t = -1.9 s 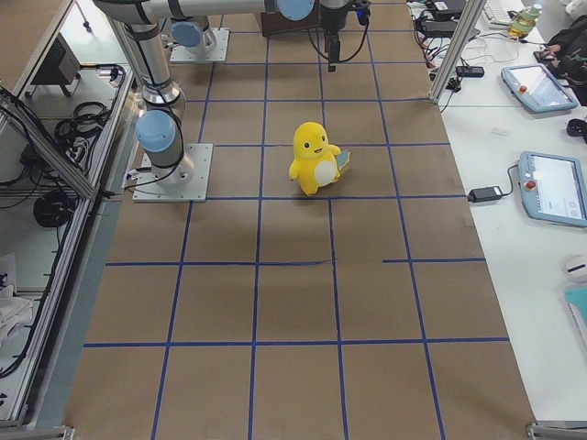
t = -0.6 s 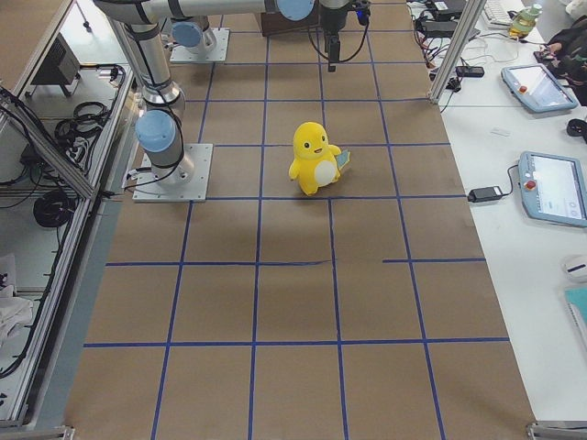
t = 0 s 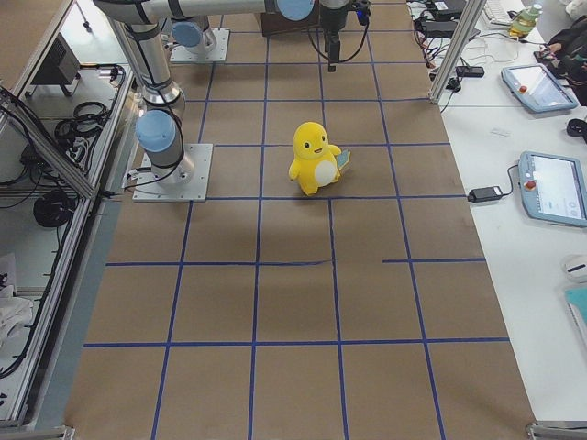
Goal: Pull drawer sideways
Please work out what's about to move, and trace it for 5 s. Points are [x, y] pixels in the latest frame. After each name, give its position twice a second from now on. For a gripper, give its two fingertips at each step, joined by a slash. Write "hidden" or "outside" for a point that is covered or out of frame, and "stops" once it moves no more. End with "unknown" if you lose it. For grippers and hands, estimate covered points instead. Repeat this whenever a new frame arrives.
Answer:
robot's left gripper: outside outside outside outside/[315, 10] outside/[310, 15] outside/[309, 13] outside/[307, 11] outside/[304, 11] stops

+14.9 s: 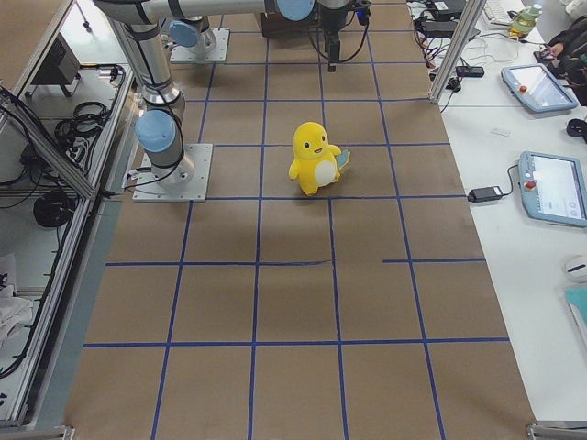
robot's left gripper: [308, 7]/[308, 11] [309, 7]/[309, 11] [309, 8]/[309, 12] [311, 10]/[311, 14] [312, 12]/[312, 17] [313, 14]/[313, 19] [313, 12]/[314, 21] [319, 4]/[322, 25] outside outside outside

